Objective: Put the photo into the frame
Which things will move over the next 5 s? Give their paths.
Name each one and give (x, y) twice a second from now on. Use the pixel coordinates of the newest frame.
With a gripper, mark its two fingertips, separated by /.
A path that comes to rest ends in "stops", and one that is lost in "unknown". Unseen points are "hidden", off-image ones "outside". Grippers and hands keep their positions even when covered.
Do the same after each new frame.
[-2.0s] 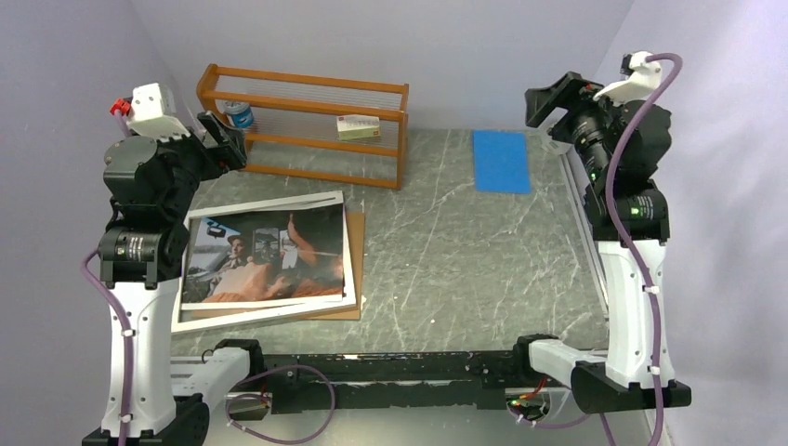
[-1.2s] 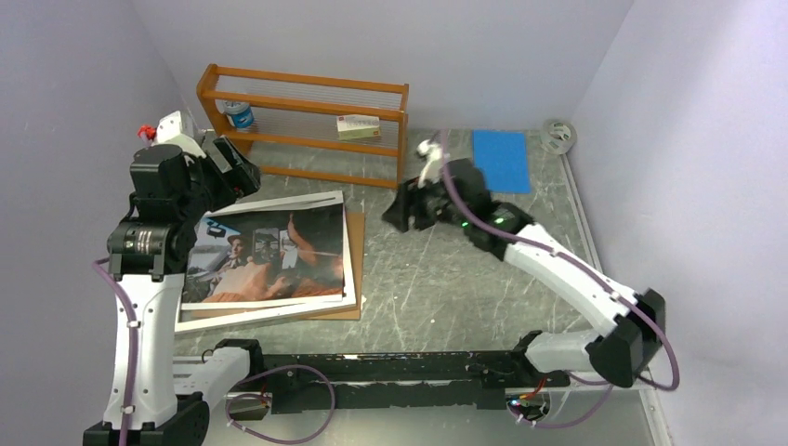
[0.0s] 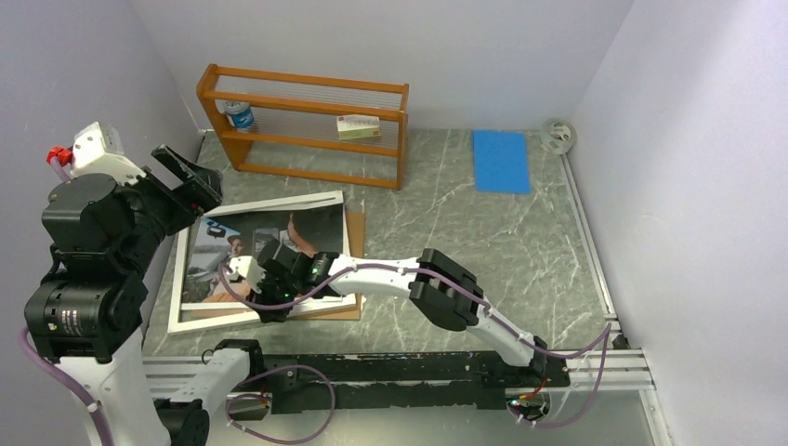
wooden picture frame: (264, 259) (264, 259) (265, 260) (270, 254) (298, 246) (312, 244) (322, 244) (329, 245) stops
robot's left gripper: (179, 192)/(219, 169) (182, 195)/(222, 172) (178, 200)/(218, 177) (179, 204)/(220, 182) (187, 205)/(226, 183) (222, 246)/(255, 220) (266, 278)/(286, 250) (284, 256)/(289, 245) (284, 250)/(286, 241) (280, 244)/(282, 236) (282, 242)/(284, 234)
robot's right gripper: (264, 320)/(267, 306) (269, 320)/(271, 308) (265, 319)/(266, 312) (260, 304)/(262, 296) (274, 285)/(277, 278) (310, 282)/(314, 276) (318, 274)/(322, 269) (321, 272)/(325, 267) (318, 272)/(330, 259) (316, 259)/(339, 227) (318, 272)/(328, 245)

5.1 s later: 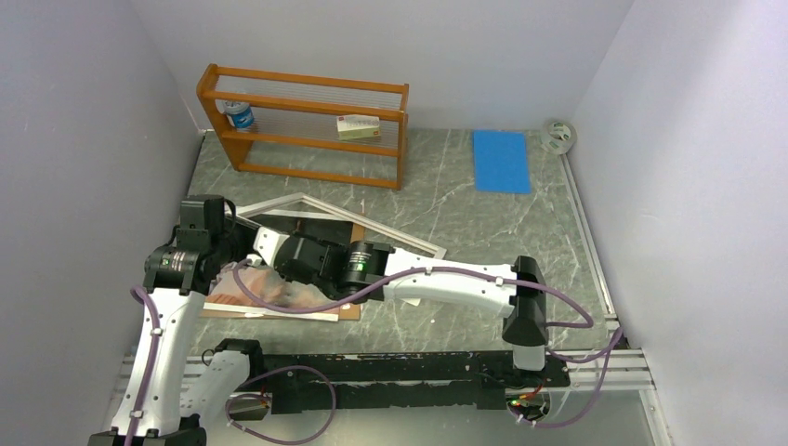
wooden picture frame: (330, 248) (336, 241) (363, 214) (410, 194) (445, 221) (463, 230) (461, 212) (456, 217) (450, 230) (446, 239) (446, 243)
robot's left gripper: (282, 242)/(283, 234) (276, 244)/(285, 208) (264, 198)/(277, 162) (242, 167)/(259, 141) (272, 186)/(290, 161) (292, 198)/(310, 175) (298, 200)/(315, 178) (307, 204)/(326, 183) (343, 235)/(365, 220) (364, 249)/(387, 240) (377, 257)/(391, 253)
robot's right gripper: (317, 262)/(322, 247) (321, 249)/(324, 241) (352, 204)/(356, 195) (404, 181)/(411, 173) (446, 202)/(454, 198) (472, 195)/(481, 194) (477, 166)/(485, 168) (497, 183)/(503, 186) (502, 227)/(508, 230) (504, 243)/(511, 247) (507, 235)/(526, 248)

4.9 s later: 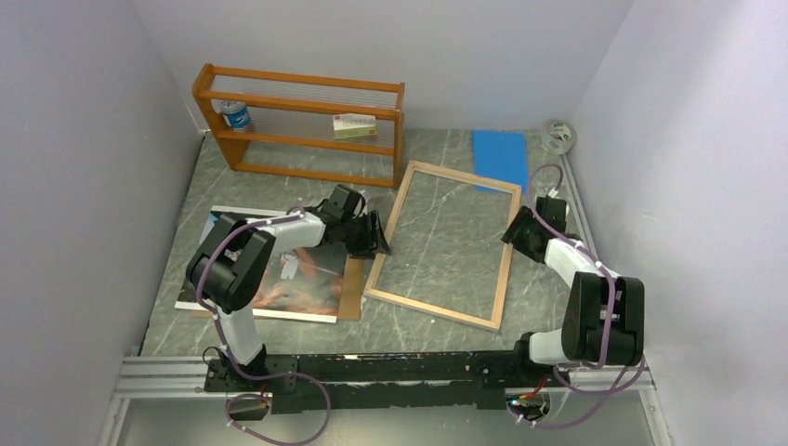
wooden picture frame: (446, 243) (448, 243) (448, 243) (448, 243) (448, 243) (448, 243) (447, 242) (446, 240) (454, 229) stops
robot's left gripper: (376, 257)/(390, 252) (379, 260)/(391, 257) (336, 249)/(357, 243) (308, 251)/(330, 240) (316, 249)/(337, 239) (359, 238)/(380, 234) (371, 246)/(393, 243) (381, 250)/(393, 249) (386, 243)/(398, 242) (339, 223)/(363, 220) (282, 227)/(304, 216)
robot's right gripper: (505, 238)/(524, 249) (462, 224)/(471, 231) (387, 200)/(391, 205) (386, 167)/(390, 172) (395, 157)/(401, 165) (446, 174)/(466, 188) (500, 237)/(523, 253) (495, 236)/(513, 248) (504, 213)/(521, 225) (471, 203)/(490, 218) (382, 246)/(398, 256)

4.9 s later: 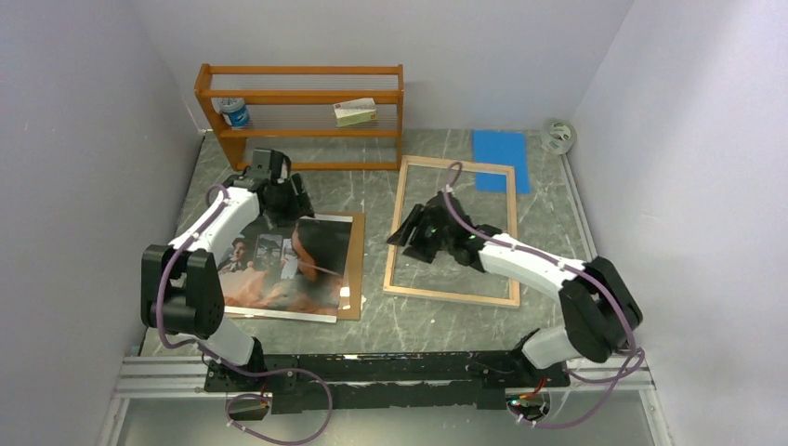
printed photo: (268, 262) (268, 262) (268, 262) (269, 262) (269, 262) (269, 262) (268, 262) (268, 262) (279, 256) (294, 248) (295, 253)
clear plastic sheet: (273, 261) (273, 261) (273, 261) (274, 261) (275, 260) (276, 259) (276, 259) (276, 259) (282, 251) (293, 235) (301, 216)
robot's left gripper: (290, 225)/(312, 215) (268, 225)/(286, 214) (276, 234)/(288, 226) (277, 243)/(288, 236) (277, 244)/(288, 236) (277, 244)/(287, 237) (277, 244)/(285, 238) (274, 245)/(281, 240) (263, 247)/(271, 242) (252, 245)/(262, 238) (254, 247)/(267, 238)
robot's right gripper: (389, 240)/(404, 250) (355, 230)/(372, 236) (341, 200)/(353, 201) (337, 204)/(347, 205) (334, 207)/(344, 209) (330, 206)/(335, 209) (330, 207)/(332, 208) (331, 205)/(334, 207) (338, 207)/(338, 207) (340, 175)/(340, 175) (344, 150)/(345, 150)

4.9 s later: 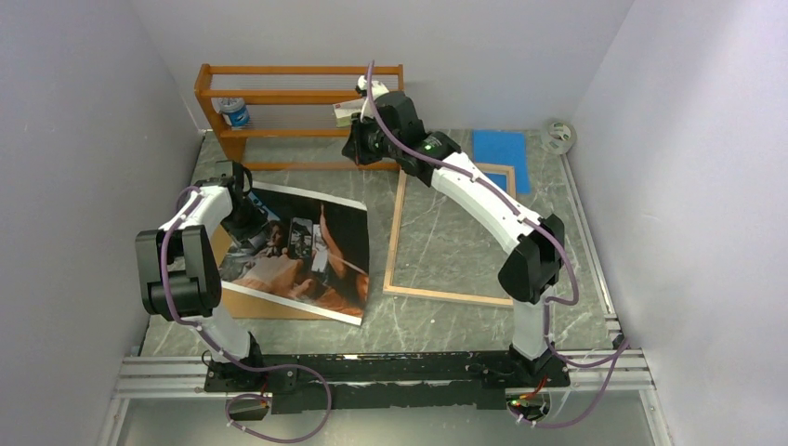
printed photo: (295, 251) (295, 262) (302, 268) stops
clear plastic sheet: (299, 218) (314, 203) (339, 189) (352, 185) (361, 187) (362, 197) (358, 201) (349, 215) (350, 208) (351, 182) (344, 143)
robot's left gripper: (254, 247)/(267, 238) (255, 242)/(273, 227) (262, 186)/(283, 164) (275, 125)/(297, 126) (310, 109)/(327, 138) (317, 146)/(324, 174) (321, 164)/(323, 174) (321, 178)/(322, 191) (325, 190)/(325, 190) (321, 158)/(321, 158) (311, 125)/(311, 125)
robot's right gripper: (344, 152)/(344, 152) (365, 143)/(366, 143) (389, 121)/(389, 121) (388, 125)/(388, 125) (396, 133)/(396, 133) (388, 146)/(388, 146) (383, 140)/(383, 140) (380, 145)/(380, 144) (378, 151)/(384, 132) (436, 117)/(467, 101) (437, 134)/(458, 139)

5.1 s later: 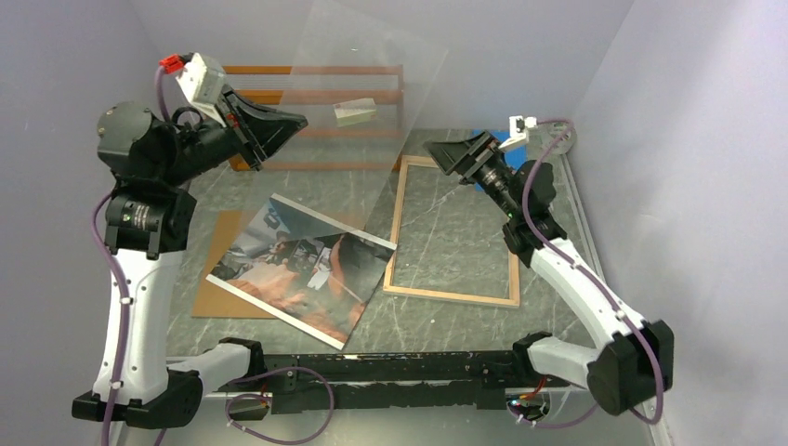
clear plastic sheet: (342, 132) (344, 125) (346, 118) (347, 113) (364, 132) (408, 182) (446, 225) (448, 226) stops
robot's left gripper: (305, 117)/(305, 117) (286, 88)/(286, 88) (278, 76)/(278, 76) (279, 78)/(279, 78) (271, 88)/(295, 97) (300, 155)/(325, 149) (327, 190)/(349, 182) (363, 208)/(383, 201) (381, 214)/(398, 210) (389, 213)/(404, 211) (389, 214)/(404, 212)
robot's right gripper: (425, 142)/(440, 148) (400, 143)/(400, 131) (400, 139)/(396, 132) (415, 124)/(413, 122) (421, 132)/(421, 132) (445, 205)/(445, 205) (472, 232)/(473, 232) (484, 224)/(484, 225) (490, 226)/(490, 226) (492, 223)/(493, 223) (494, 215)/(494, 215)

